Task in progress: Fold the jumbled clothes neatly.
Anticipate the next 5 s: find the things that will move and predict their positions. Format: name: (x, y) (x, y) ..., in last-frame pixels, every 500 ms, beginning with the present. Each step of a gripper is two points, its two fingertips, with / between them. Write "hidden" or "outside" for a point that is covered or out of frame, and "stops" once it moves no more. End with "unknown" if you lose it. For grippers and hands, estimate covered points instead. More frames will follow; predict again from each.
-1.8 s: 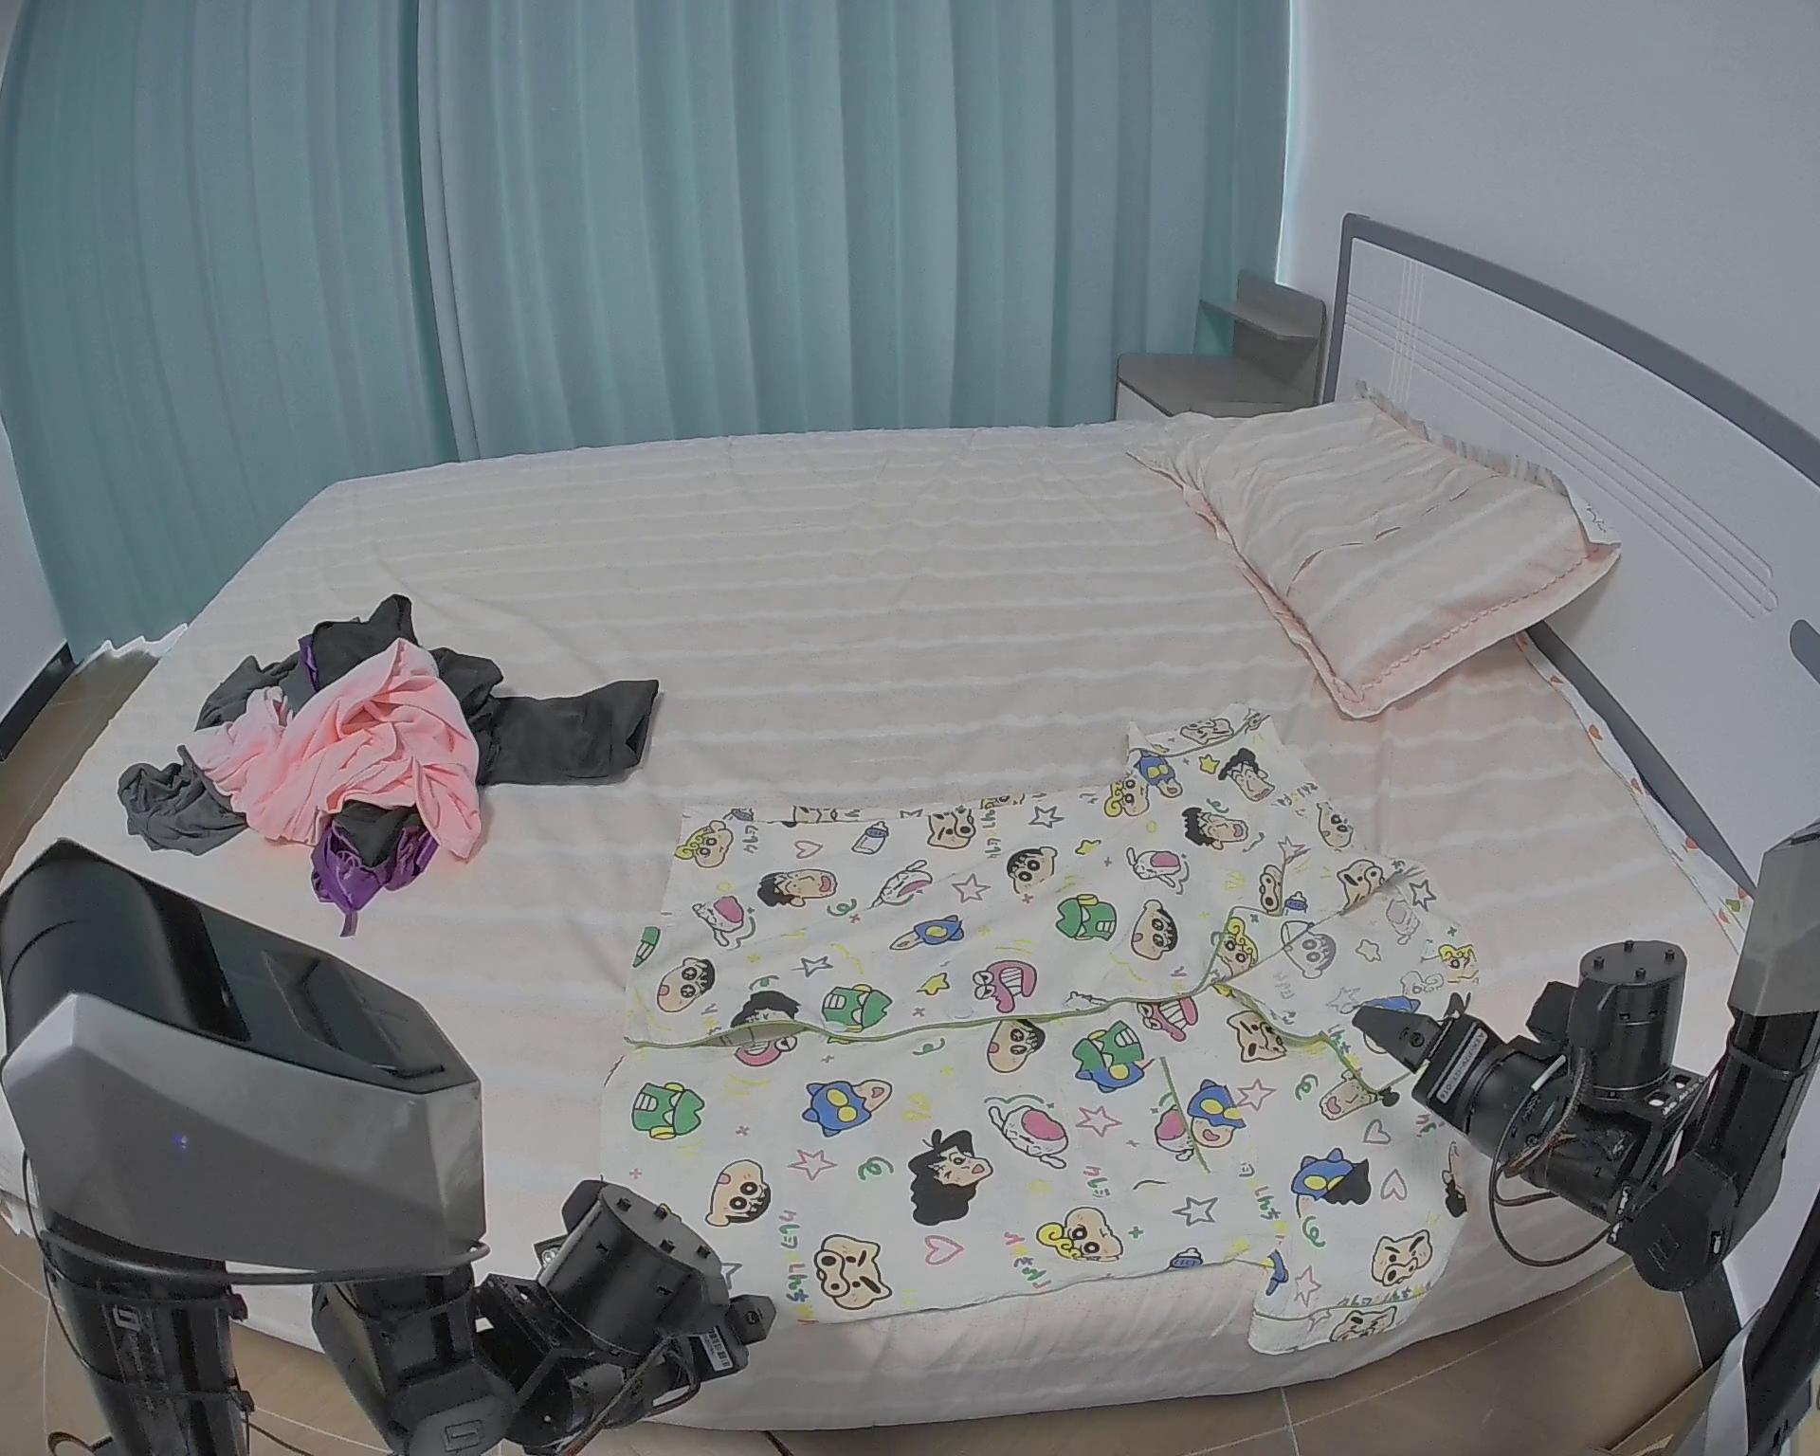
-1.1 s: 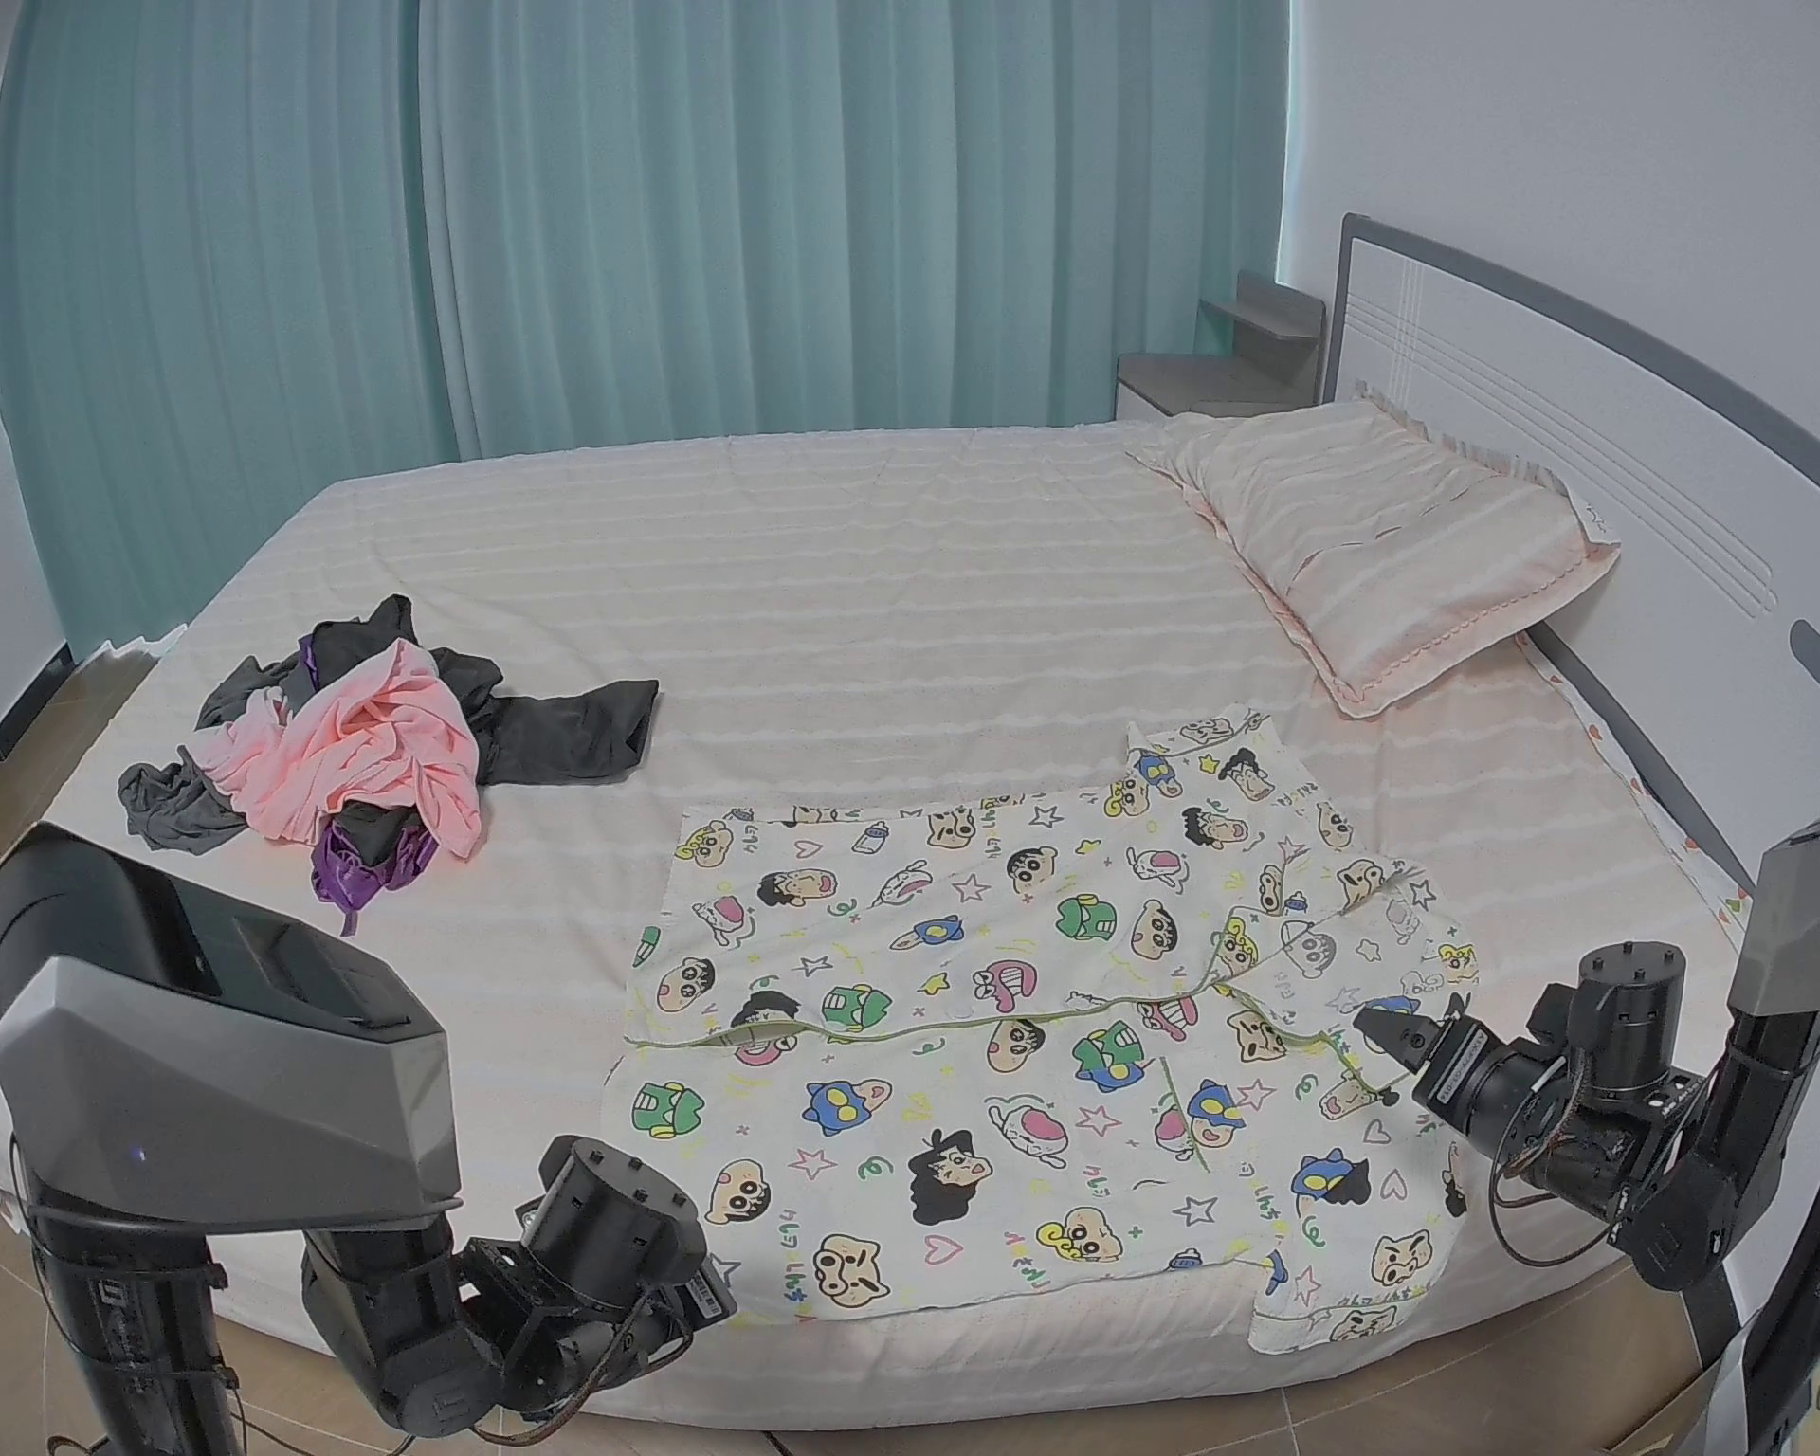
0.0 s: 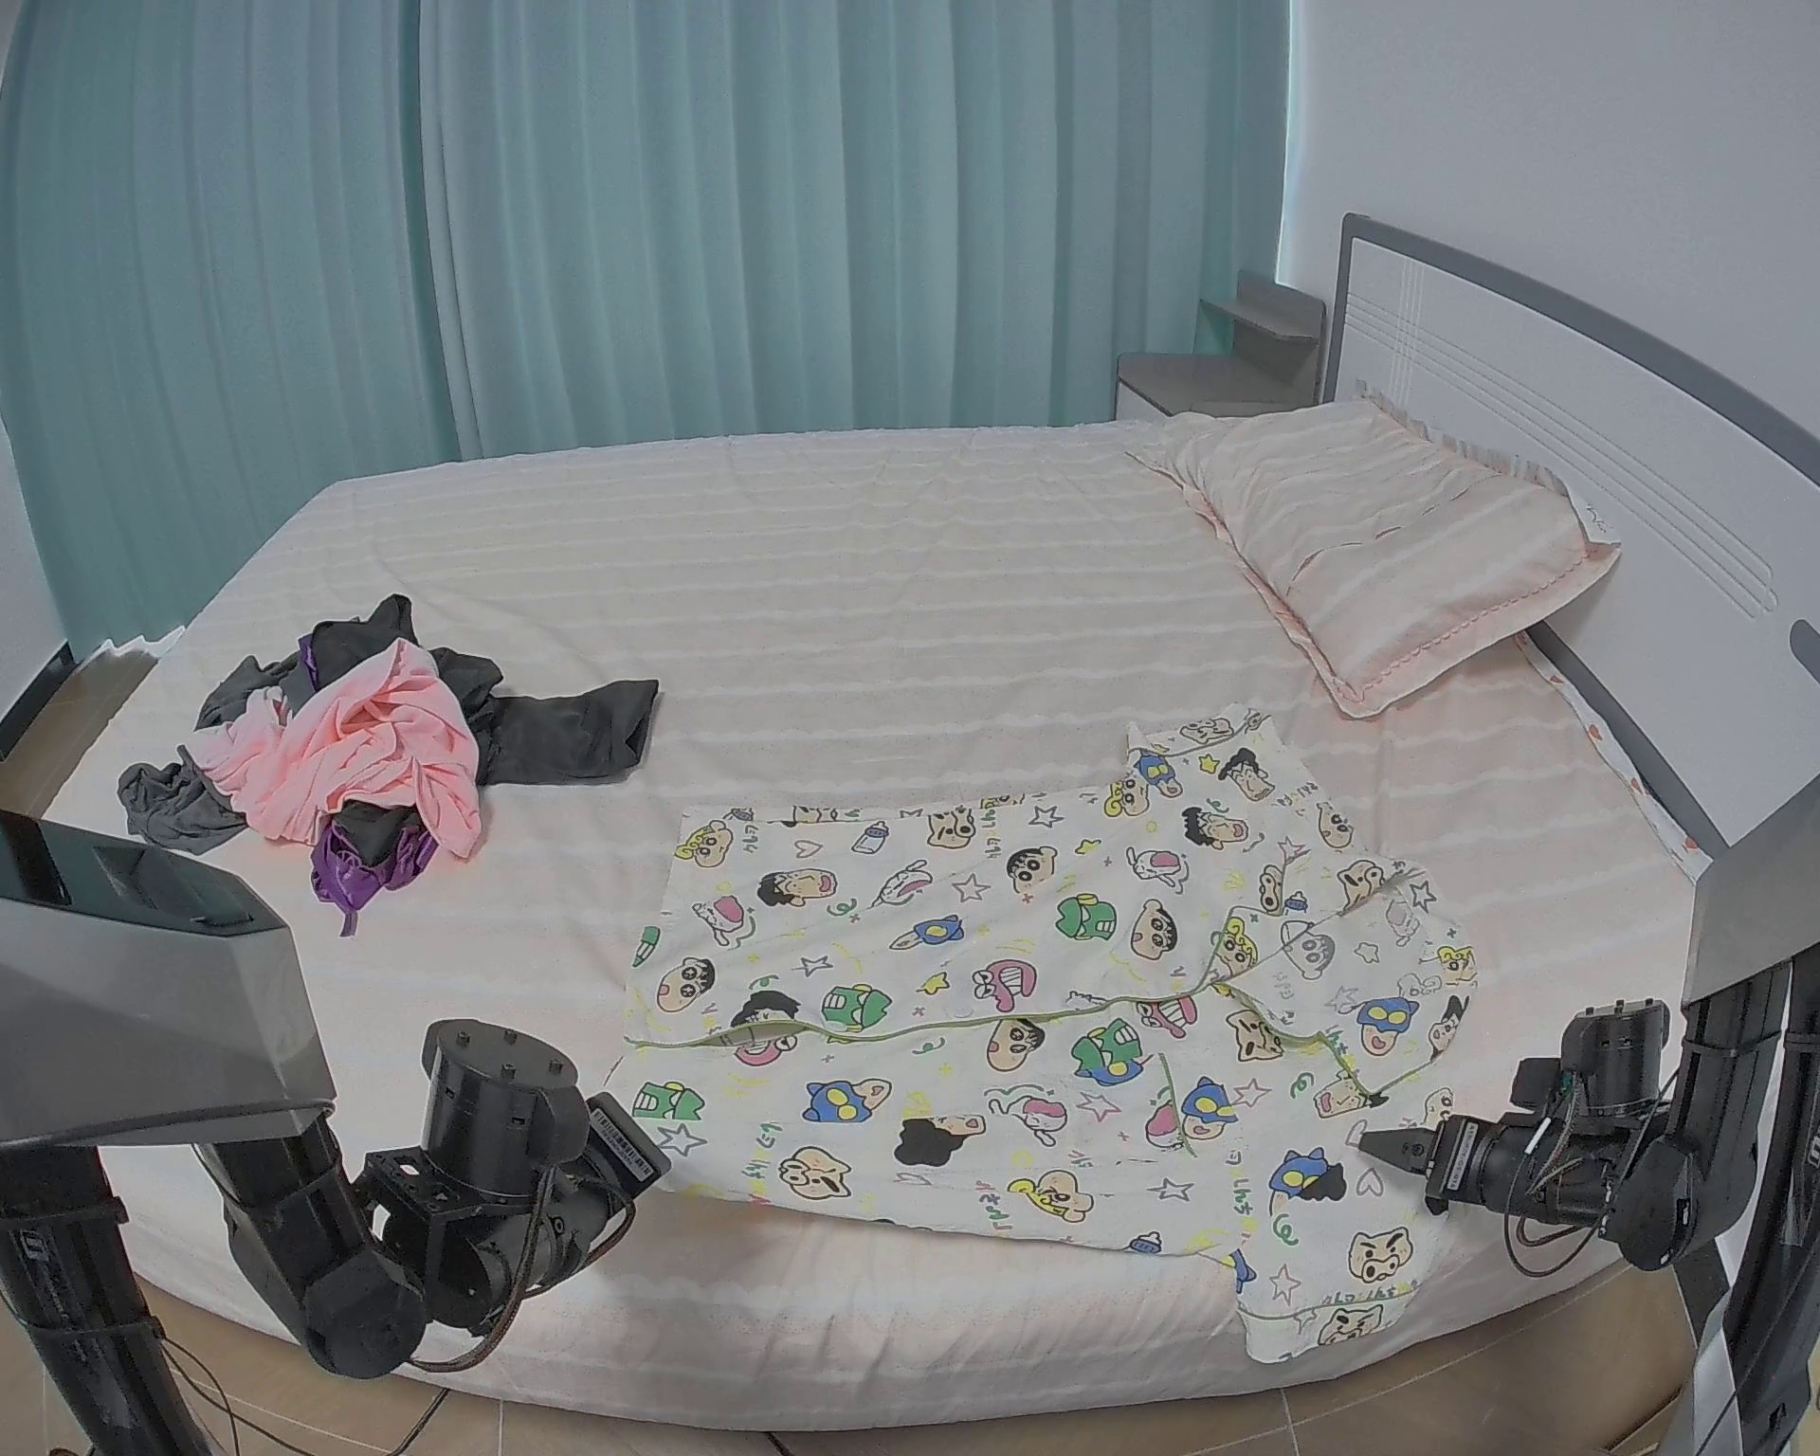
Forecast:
robot's left gripper: (630, 1144)/(635, 1139) (625, 1140)/(630, 1136) (619, 1142)/(624, 1138) (622, 1149)/(627, 1144) (622, 1152)/(627, 1148) (621, 1156)/(626, 1152) (623, 1156)/(628, 1151) (623, 1155)/(628, 1151) (623, 1157)/(628, 1153) (620, 1157)/(626, 1152) (623, 1243)/(630, 1240)
robot's right gripper: (1367, 1140)/(1453, 1161) (1391, 1125)/(1396, 1126) (1406, 1014)/(1410, 1016) (1398, 1018)/(1473, 1046) (1461, 1042)/(1525, 1076) (1401, 1168)/(1467, 1162) (1370, 1203)/(1436, 1191) (1357, 1227)/(1424, 1207) (1396, 1216)/(1400, 1215) (1419, 1265)/(1423, 1265) (1463, 1293)/(1467, 1291)

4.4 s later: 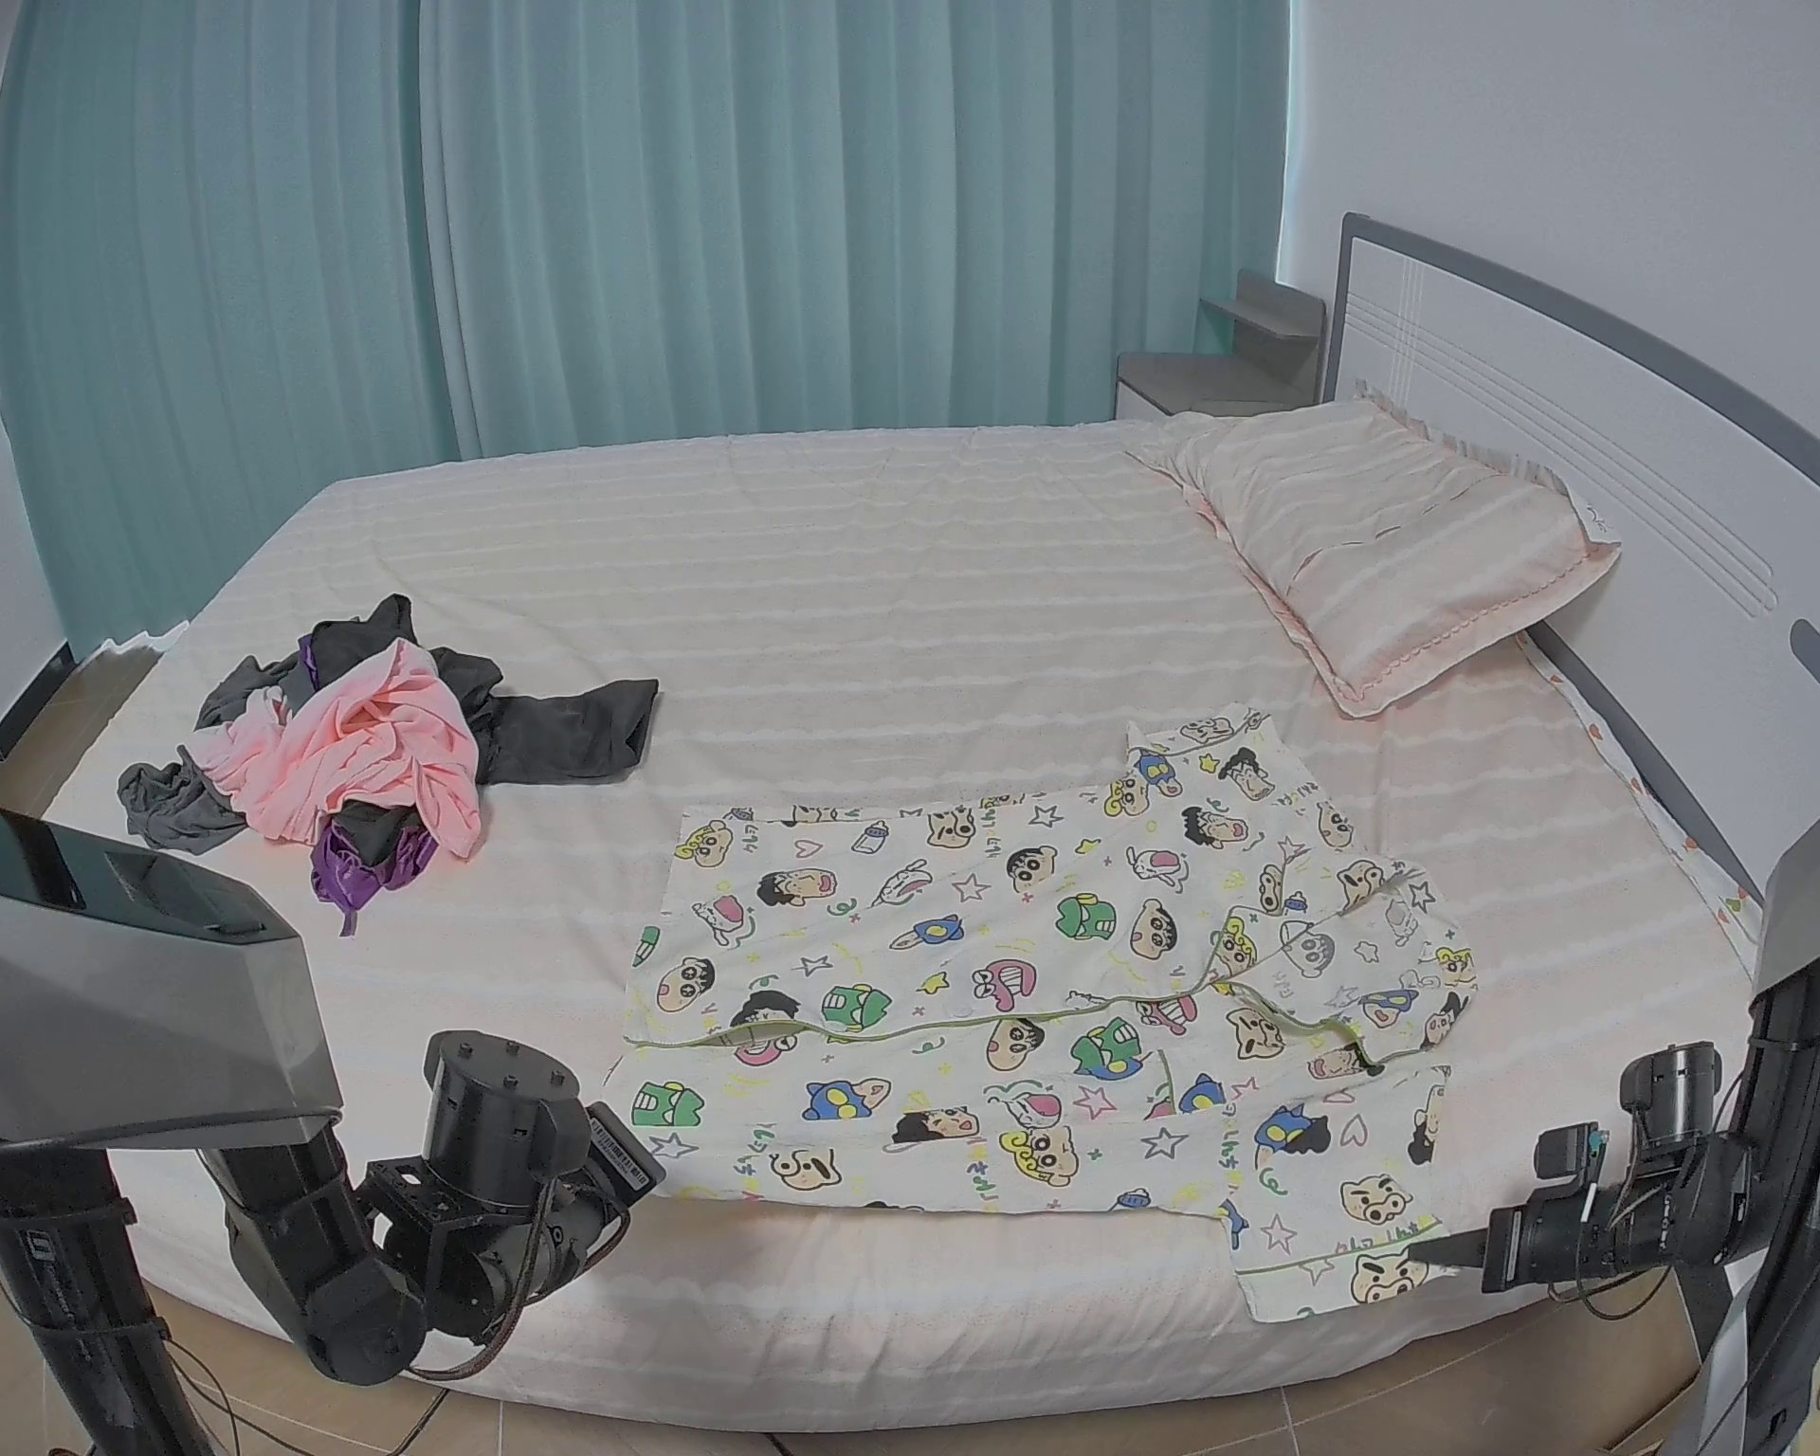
white cartoon-print pajama shirt: (1064, 1007) (1061, 1028) (1059, 1053) (1053, 1076) (1046, 1092) (1046, 1089) (1044, 1072) (1045, 1048) (1046, 1028) stops
robot's left gripper: (621, 1152)/(626, 1147) (617, 1222)/(623, 1219) (639, 1299)/(646, 1298) (629, 1344)/(636, 1343) (615, 1363)/(622, 1362) (625, 1309)/(632, 1307) (614, 1306)/(621, 1303) (630, 1234)/(636, 1230) (618, 1162)/(624, 1157) (639, 1116)/(644, 1111) (644, 1088)/(649, 1083)
robot's right gripper: (1413, 1250)/(1417, 1249) (1456, 1290)/(1459, 1289) (1481, 1317)/(1485, 1314) (1487, 1340)/(1491, 1338) (1490, 1357)/(1494, 1355) (1499, 1317)/(1503, 1315) (1516, 1228)/(1519, 1227) (1516, 1167)/(1519, 1166) (1506, 1120)/(1509, 1121) (1494, 1059)/(1497, 1060) (1471, 1011)/(1474, 1013)

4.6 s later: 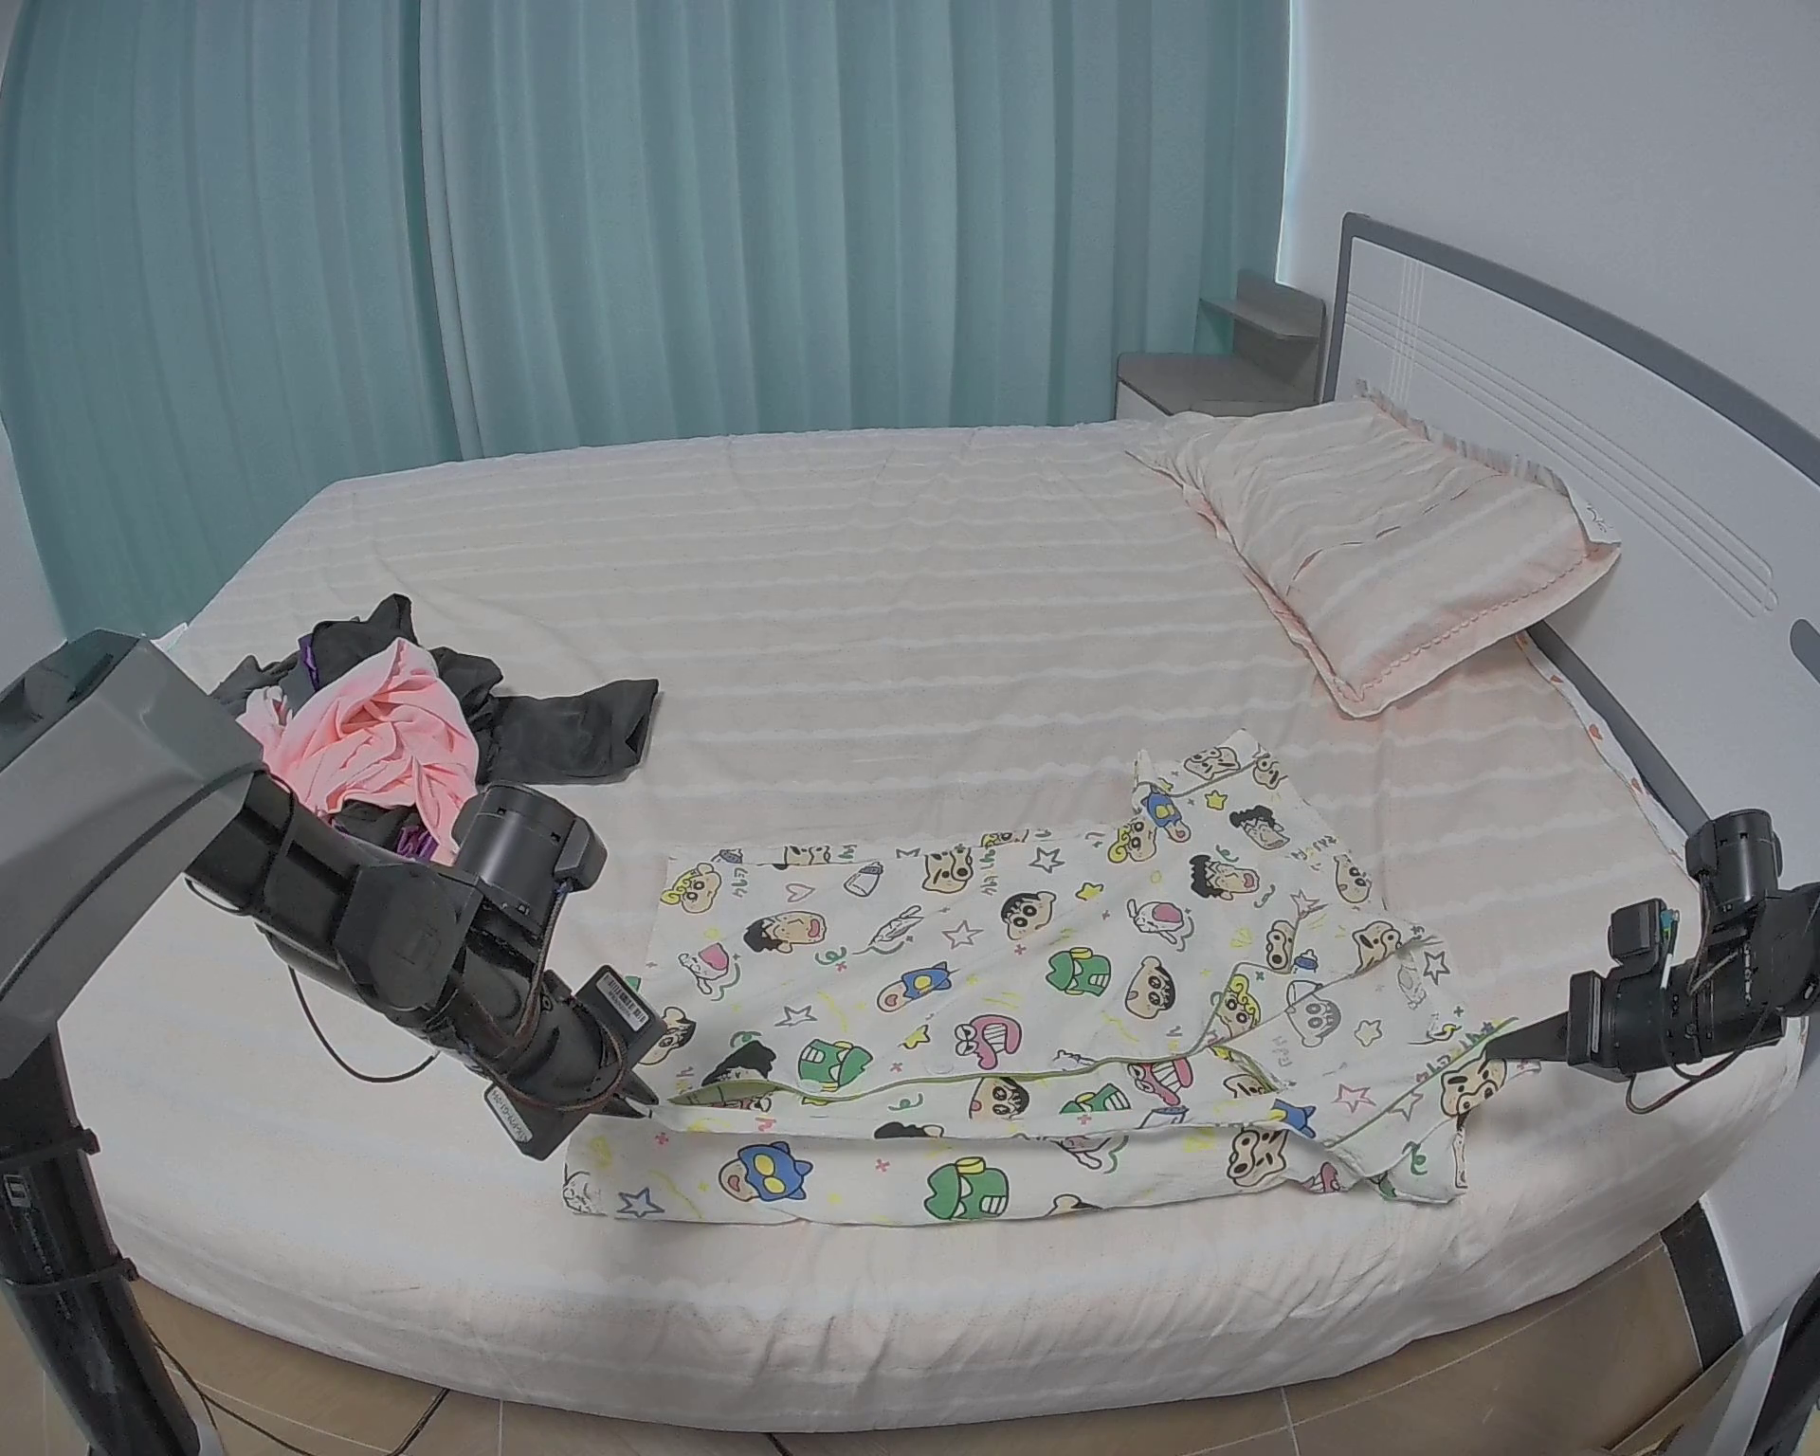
robot's left gripper: (642, 1106)/(647, 1100) (646, 1085)/(651, 1079) (649, 1067)/(654, 1062) (654, 1054)/(659, 1049) (610, 1103)/(701, 1006) (565, 1126)/(642, 999) (541, 1157)/(609, 1017) (549, 1178)/(620, 1041) stops
robot's right gripper: (1491, 1051)/(1494, 1052) (1464, 1011)/(1467, 1012) (1440, 971)/(1443, 973) (1434, 974)/(1437, 977) (1398, 931)/(1457, 997) (1408, 889)/(1469, 999) (1349, 935)/(1413, 1041) (1334, 948)/(1397, 1050) (1319, 960)/(1383, 1059) (1345, 1012)/(1362, 1038) (1369, 1023)/(1372, 1027)

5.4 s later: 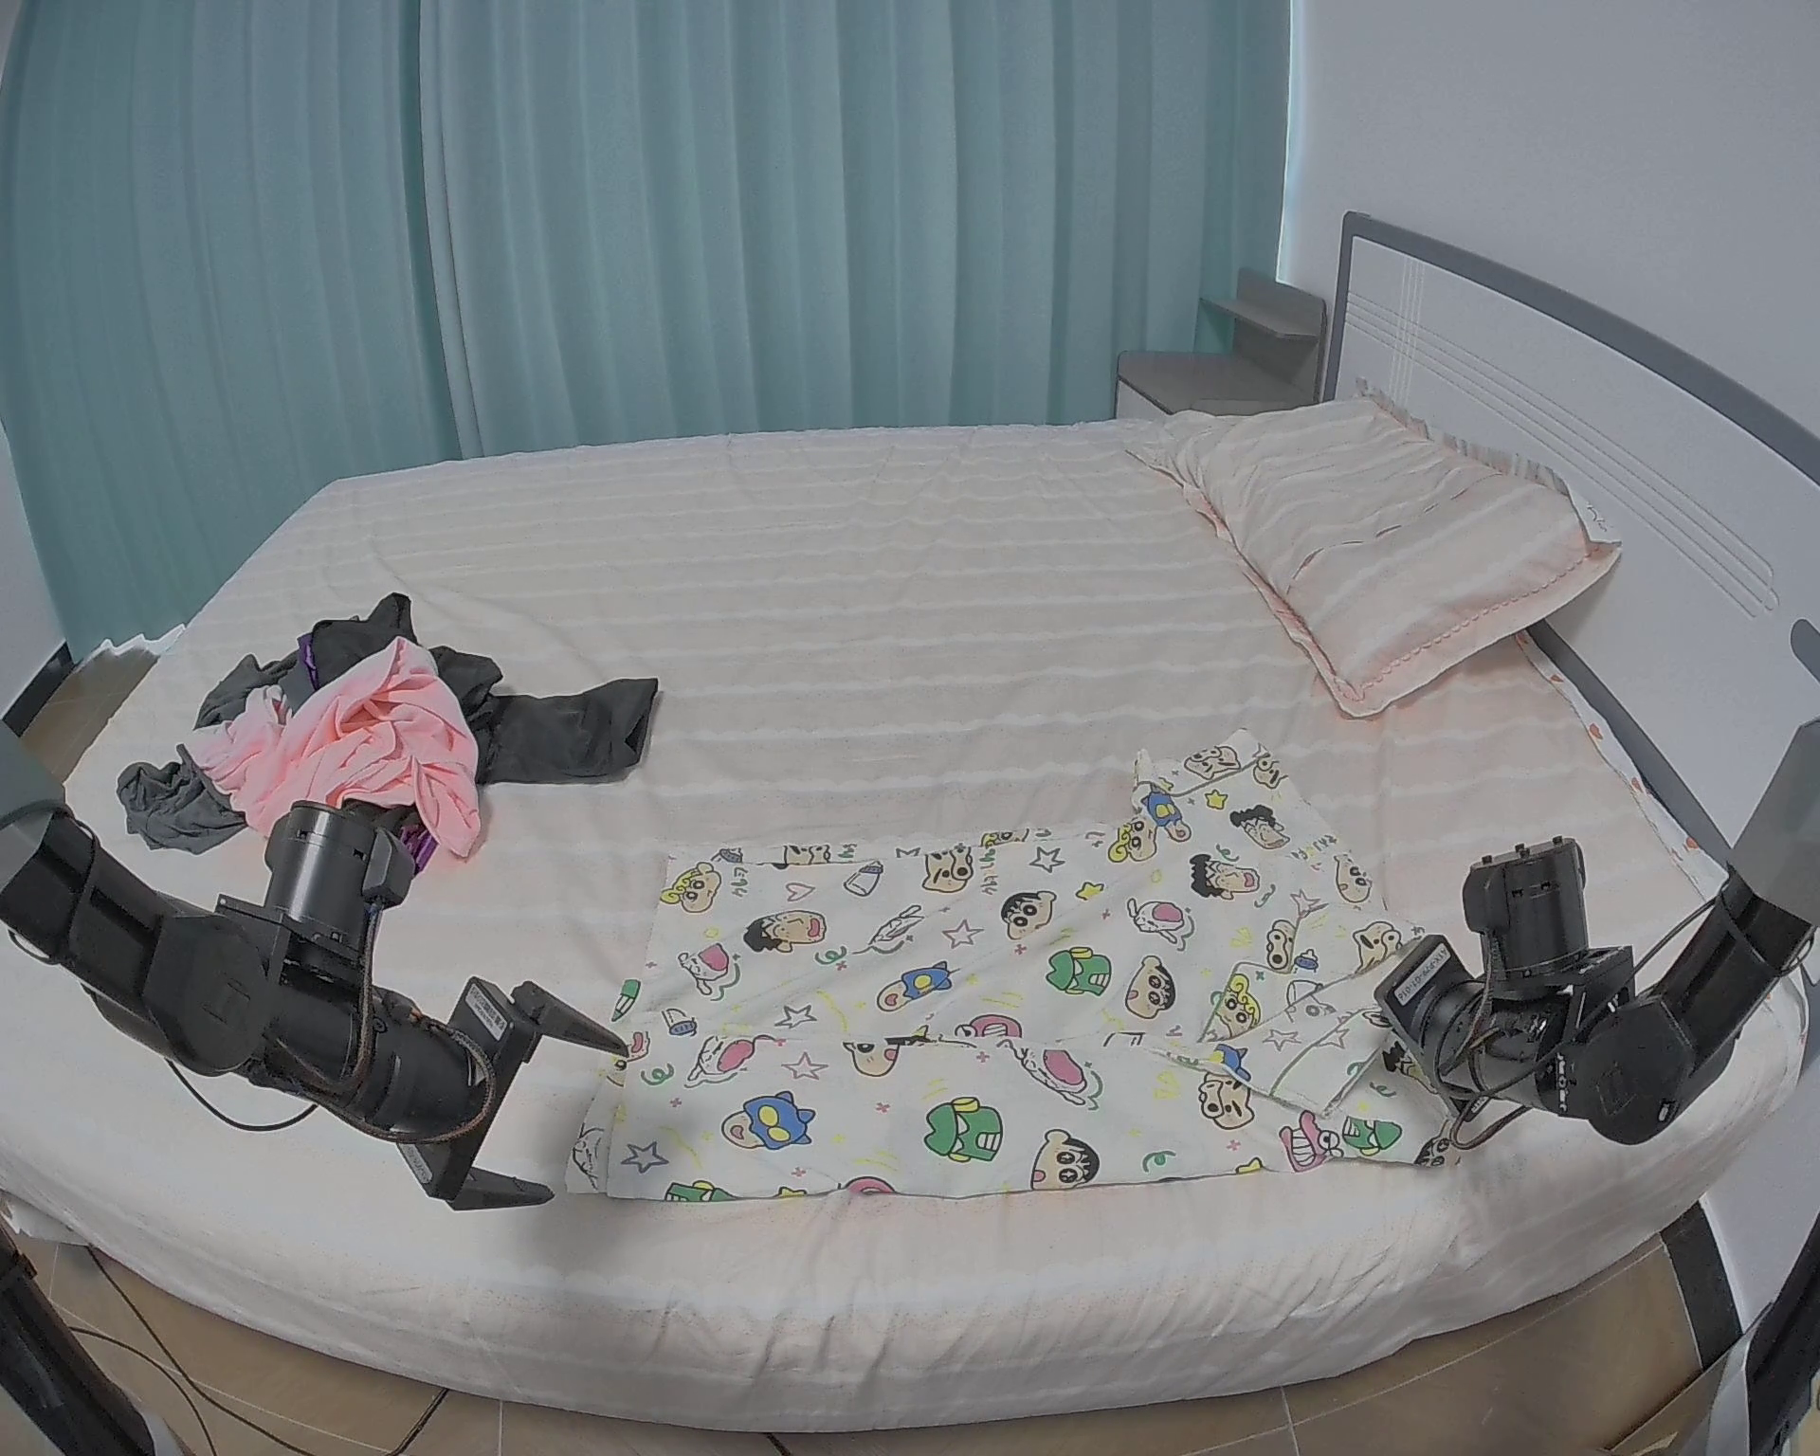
robot's left gripper: (551, 1188)/(622, 1053) (551, 1189)/(622, 1055) (551, 1190)/(622, 1056) (551, 1190)/(622, 1056) (551, 1190)/(623, 1056) (575, 1203)/(654, 1071) stops
robot's right gripper: (1388, 1014)/(1391, 1019) (1400, 1026)/(1404, 1030) (1394, 1075)/(1398, 1079) (1388, 1101)/(1397, 1107) (1326, 1060)/(1430, 1137) (1175, 1005)/(1279, 1088) (1070, 1027)/(1179, 1100) (1095, 994)/(1199, 1063) (1088, 988)/(1195, 1056) (1217, 989)/(1314, 1046) (1407, 1042)/(1472, 1067)

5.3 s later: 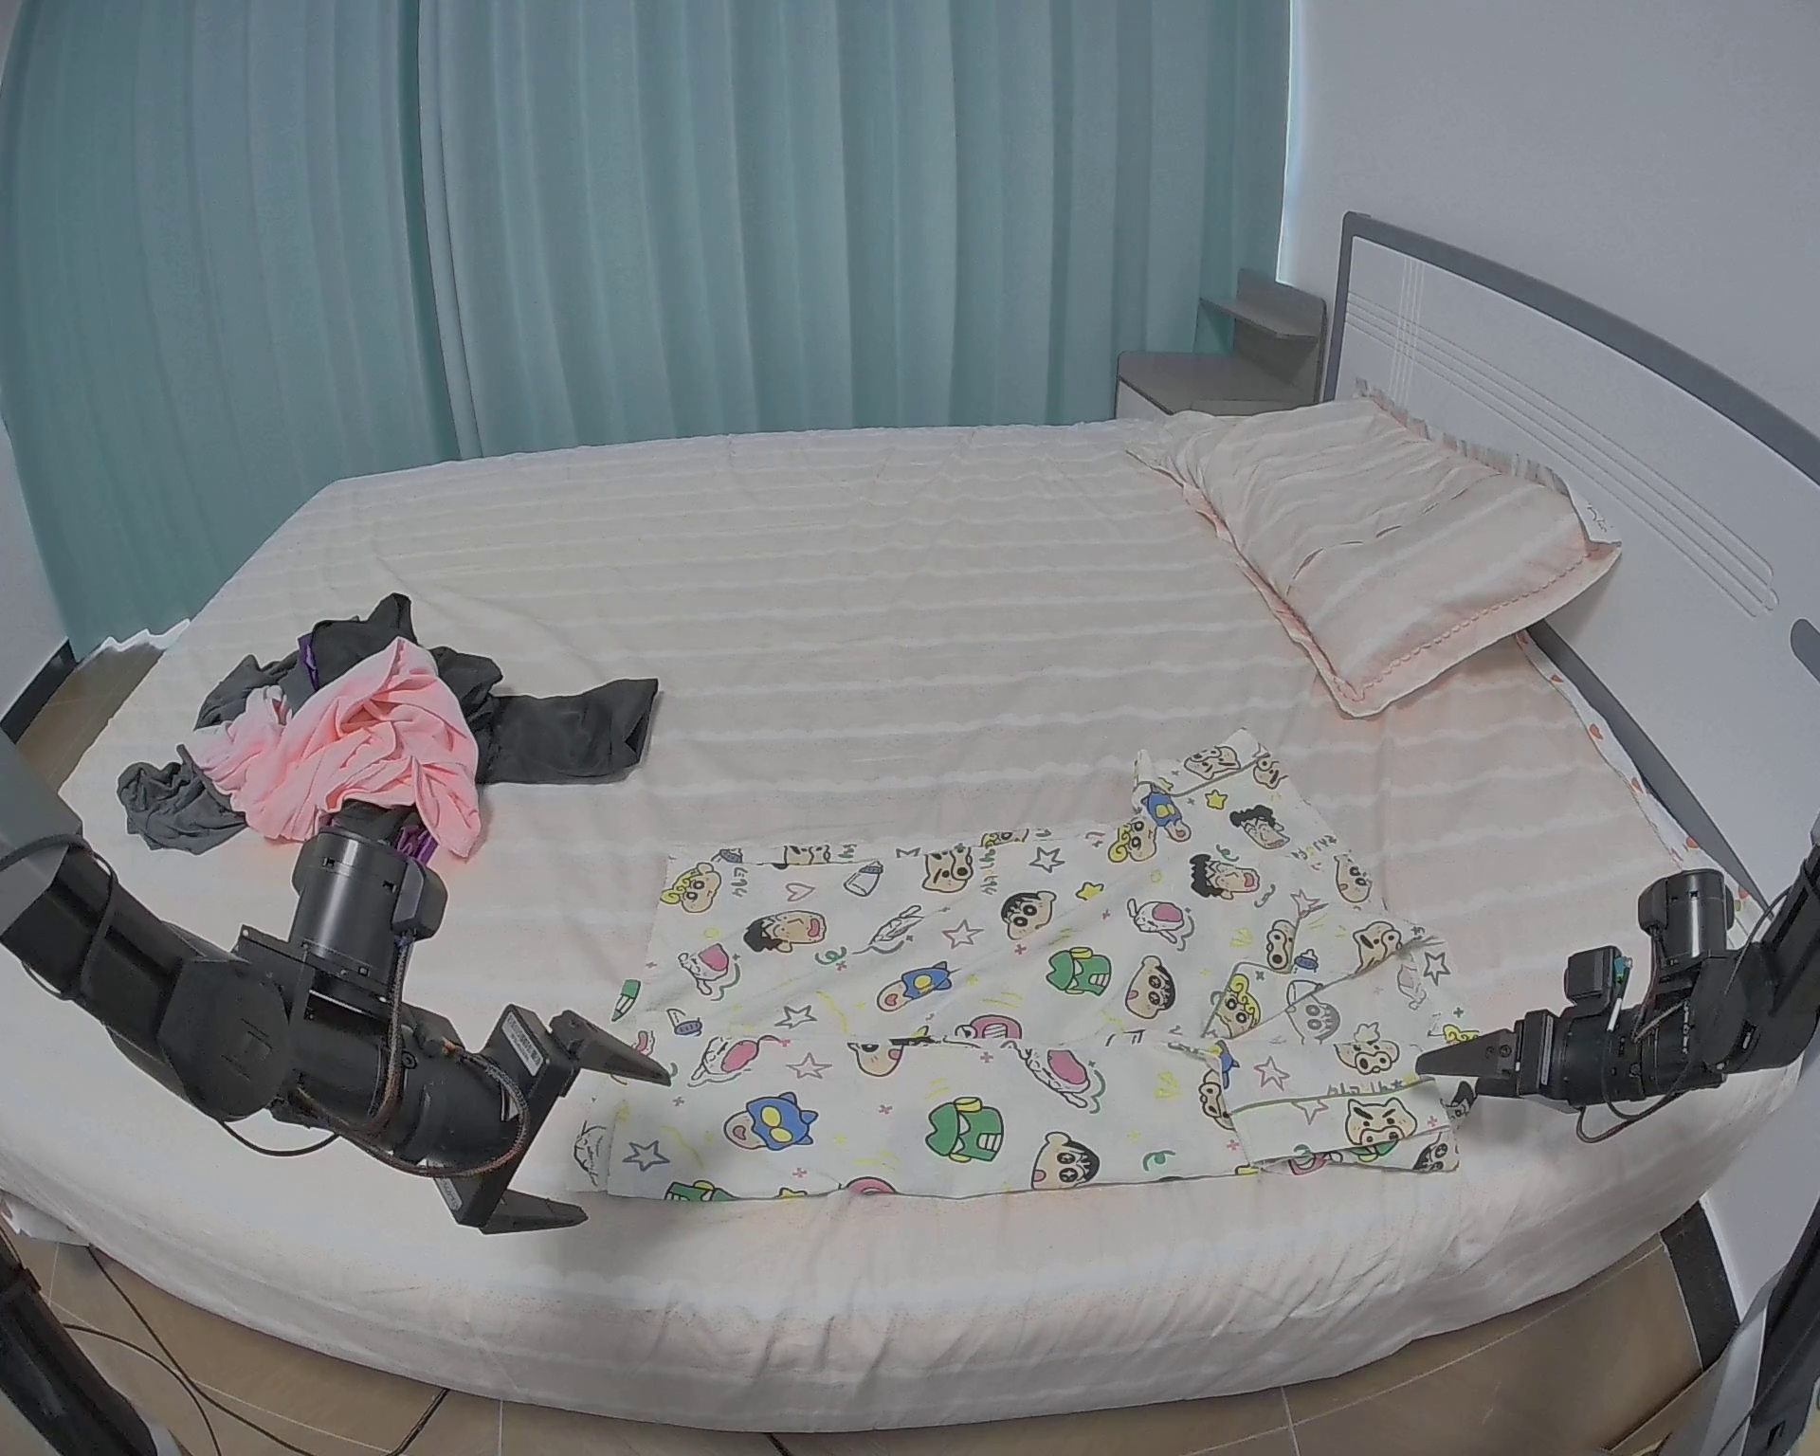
robot's left gripper: (585, 1210)/(664, 1081) (585, 1214)/(665, 1087) (587, 1216)/(667, 1089) (586, 1216)/(667, 1089) (592, 1225)/(678, 1103) (592, 1211)/(677, 1088) (582, 1125)/(690, 1051) (606, 1097)/(719, 1057) (607, 1084)/(716, 1051) (606, 1098)/(715, 1064) (640, 1098)/(645, 1097)
robot's right gripper: (1419, 1065)/(1477, 1087) (1406, 1071)/(1458, 1093) (1380, 1081)/(1432, 1101) (1405, 1089)/(1407, 1090) (1426, 1042)/(1429, 1043) (1428, 1016)/(1431, 1017) (1428, 1025)/(1430, 1026) stops

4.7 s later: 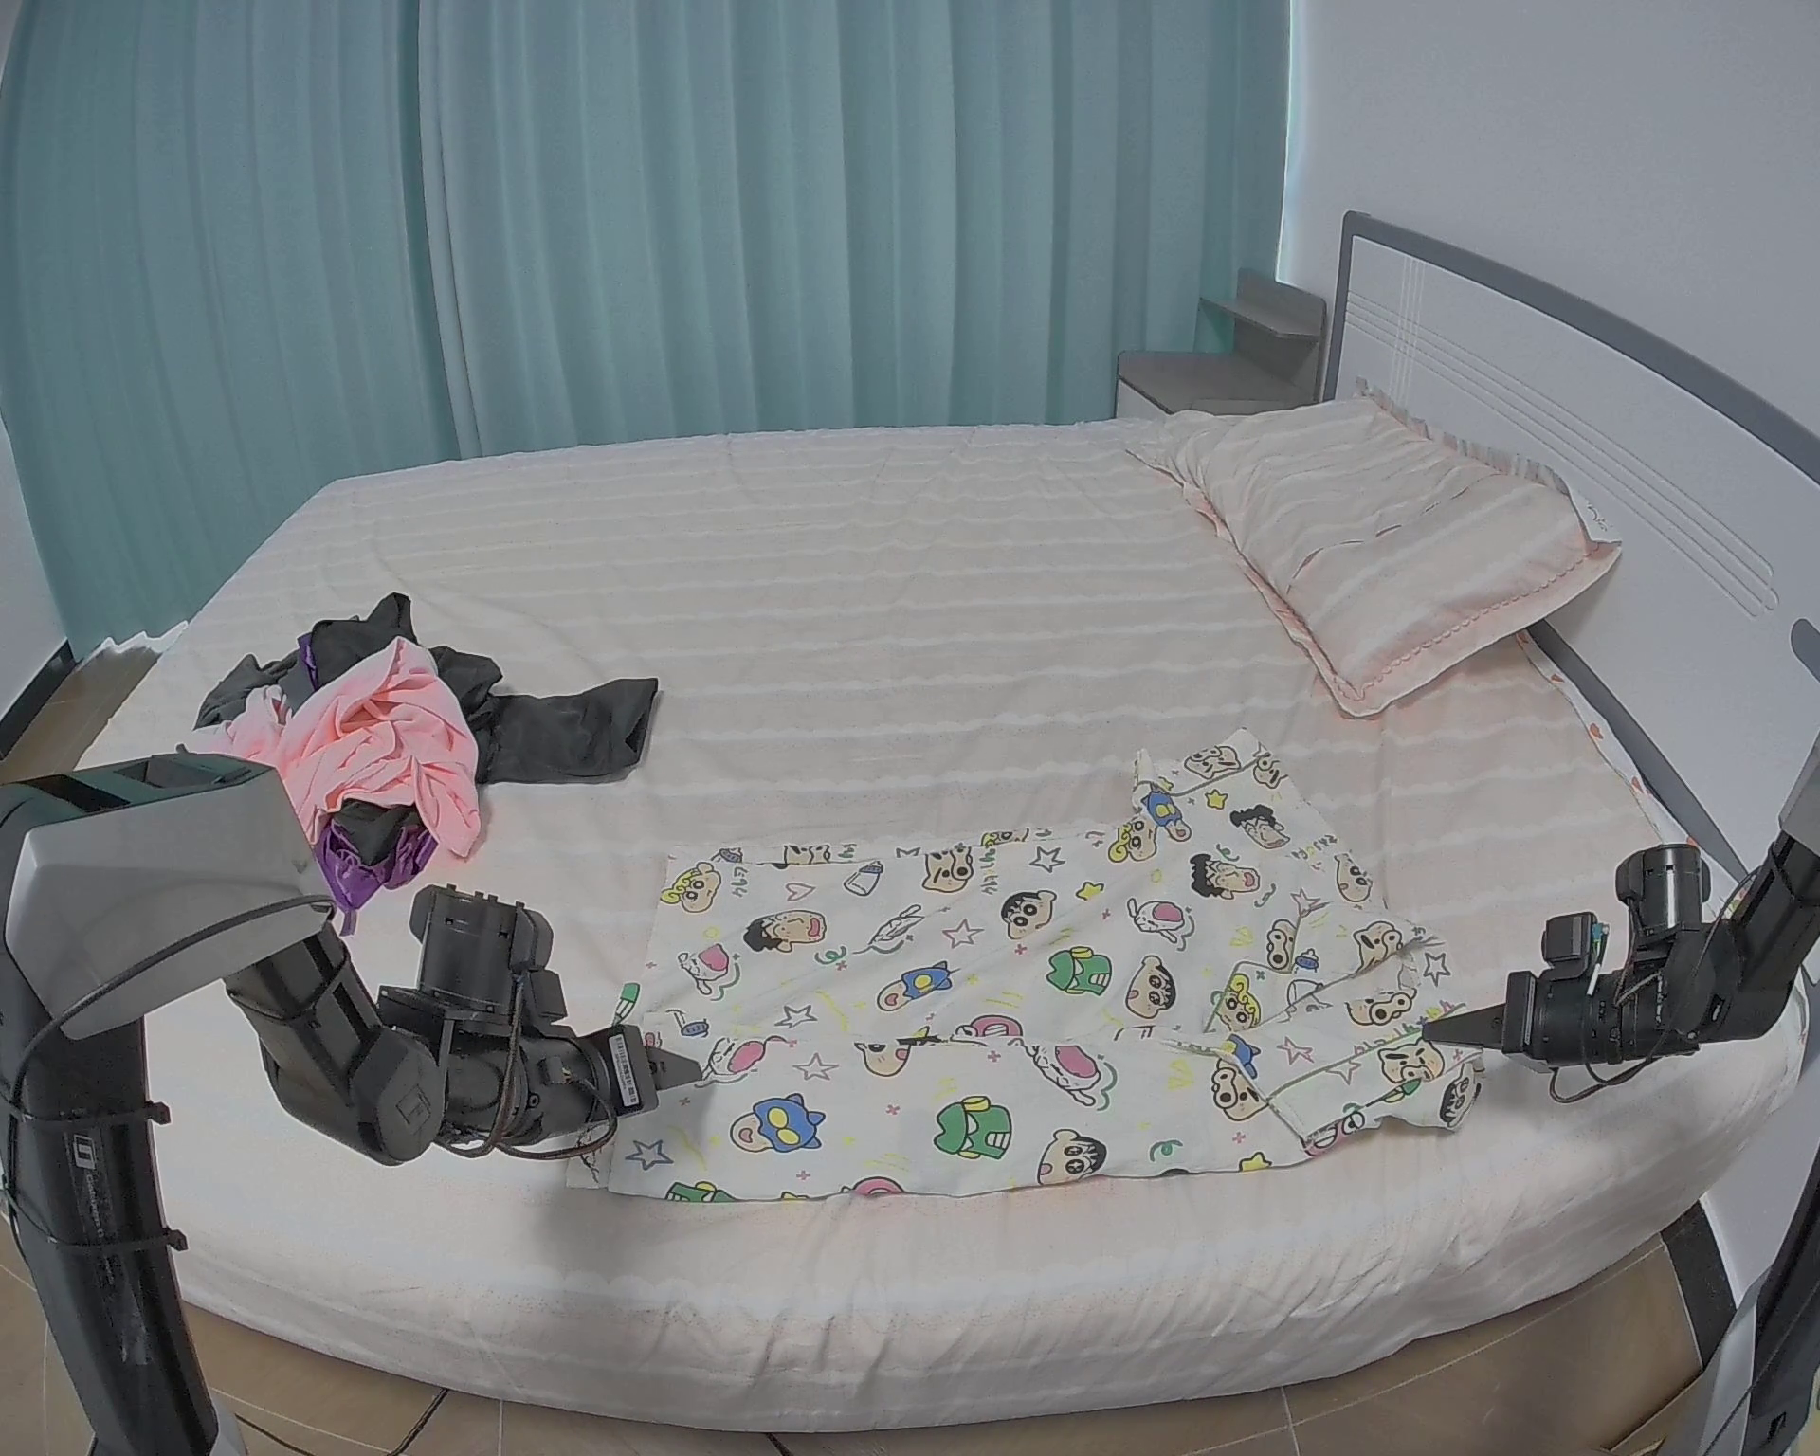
white cartoon-print pajama shirt: (1049, 998) (1046, 1000) (1044, 1001) (1045, 1001) (1046, 1002) (1046, 1004) (1046, 1005) (1049, 1028) (1054, 1074) (1056, 1102) (1052, 1112)
robot's left gripper: (618, 1095)/(696, 1072) (628, 1108)/(633, 1106) (604, 1120)/(609, 1119) (570, 1149)/(652, 1120) (550, 1113)/(646, 1051) (550, 1115)/(646, 1052) (561, 1130)/(653, 1056) (569, 1121)/(650, 1030) (566, 1109)/(636, 1004) (565, 1105)/(633, 999) (575, 1122)/(649, 1021)
robot's right gripper: (1427, 1032)/(1430, 1033) (1427, 1029)/(1430, 1030) (1428, 1018)/(1430, 1019) (1422, 1018)/(1425, 1018) (1439, 1004)/(1442, 1006) (1412, 988)/(1465, 1015) (1429, 912)/(1473, 963) stops

